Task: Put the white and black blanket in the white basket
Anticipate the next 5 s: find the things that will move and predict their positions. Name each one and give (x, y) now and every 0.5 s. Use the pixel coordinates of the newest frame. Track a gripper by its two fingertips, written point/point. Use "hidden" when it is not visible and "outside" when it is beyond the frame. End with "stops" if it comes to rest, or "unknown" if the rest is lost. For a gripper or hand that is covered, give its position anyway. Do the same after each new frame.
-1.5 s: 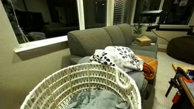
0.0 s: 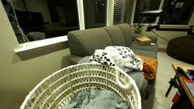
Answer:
gripper: (167, 21)/(175, 16) (155, 25)/(159, 22) (142, 27)/(142, 27) (131, 27)/(129, 29) (124, 31)/(121, 33) (122, 35)/(118, 37) (121, 37)/(118, 40) (120, 39)/(116, 42) (117, 40)/(112, 43) (115, 42)/(110, 46) (115, 44)/(109, 48)

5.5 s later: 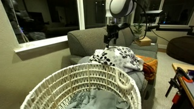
white and black leaf-patterned blanket: (117, 59) (117, 59) (117, 59) (117, 59) (117, 60) (117, 60) (117, 59) (116, 56) (115, 53) (114, 49) (114, 45)
gripper: (114, 44)/(108, 48) (114, 47)/(108, 51) (114, 49)/(108, 53) (115, 50)/(108, 54) (115, 51)/(109, 56) (114, 53)/(111, 56) (113, 53)/(112, 53) (114, 45)/(114, 45) (117, 36)/(117, 37) (117, 30)/(116, 30) (115, 23)/(115, 23)

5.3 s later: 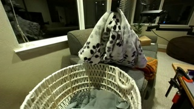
white and black leaf-patterned blanket: (113, 43) (112, 39) (110, 34) (104, 31) (94, 28) (83, 27) (76, 32) (75, 36) (74, 41) (77, 74) (92, 90)
gripper: (115, 18)/(114, 18) (113, 9)/(113, 9) outside outside outside outside outside outside outside outside outside

